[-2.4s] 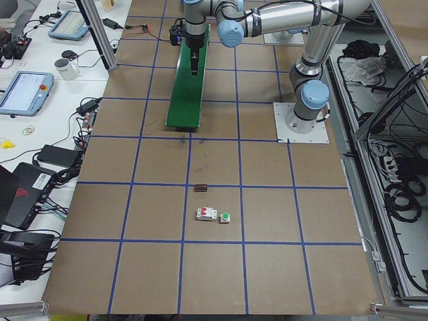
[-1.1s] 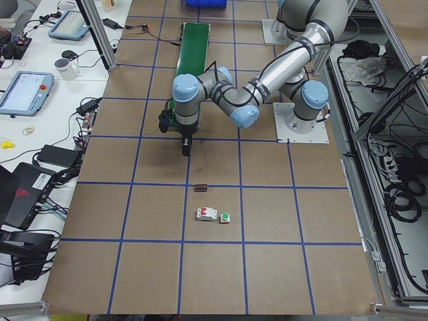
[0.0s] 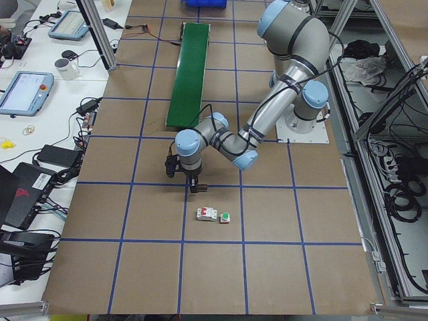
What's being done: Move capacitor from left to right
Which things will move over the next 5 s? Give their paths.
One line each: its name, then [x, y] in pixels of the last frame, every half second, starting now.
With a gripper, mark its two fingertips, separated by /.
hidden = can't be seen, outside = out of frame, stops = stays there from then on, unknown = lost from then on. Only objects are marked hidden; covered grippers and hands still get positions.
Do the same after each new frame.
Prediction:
dark brown cylindrical capacitor: [201, 188] [201, 188] [201, 188] [199, 182] [193, 164] [184, 135] [176, 108] [178, 113] [179, 115] [181, 112] [183, 104]
robot's left gripper: [195, 190]/[195, 171] [198, 192]/[197, 174] [203, 196]/[201, 178] [203, 191]/[203, 185] [198, 173]/[199, 167] [179, 119]/[181, 114] [178, 112]/[180, 107] [180, 118]/[182, 113] [182, 119]/[183, 114] [179, 109]/[182, 96] [187, 87]/[190, 73]

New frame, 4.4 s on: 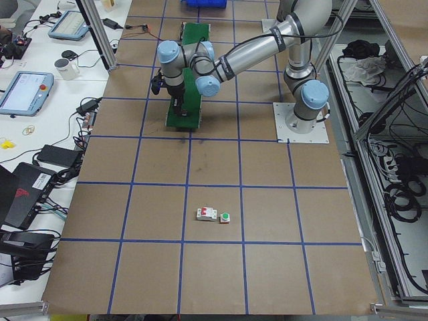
dark brown cylindrical capacitor: [181, 113] [182, 105] [184, 98] [185, 91] [186, 85] [187, 79] [187, 74] [188, 68] hidden hidden hidden
robot's left gripper: [180, 113]/[182, 101] [184, 88]/[188, 75] [189, 86]/[192, 72] [190, 81]/[193, 67] [192, 81]/[193, 67] [194, 79]/[195, 66] [195, 79]/[196, 65] [195, 79]/[197, 66] [196, 80]/[198, 66] [194, 79]/[196, 66] [189, 80]/[192, 67]
robot's right gripper: outside outside [205, 0]/outside [194, 19]/[194, 10] [194, 29]/[195, 21] [194, 30]/[195, 23] [193, 30]/[194, 23] [192, 29]/[193, 22] [192, 30]/[193, 23] stops

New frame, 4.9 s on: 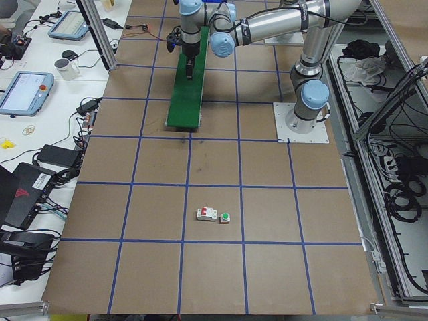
robot's right gripper: [192, 31]/[194, 25] [192, 34]/[194, 27] [192, 38]/[194, 31] [192, 39]/[194, 32] [192, 33]/[192, 30] [185, 0]/outside outside outside outside outside outside

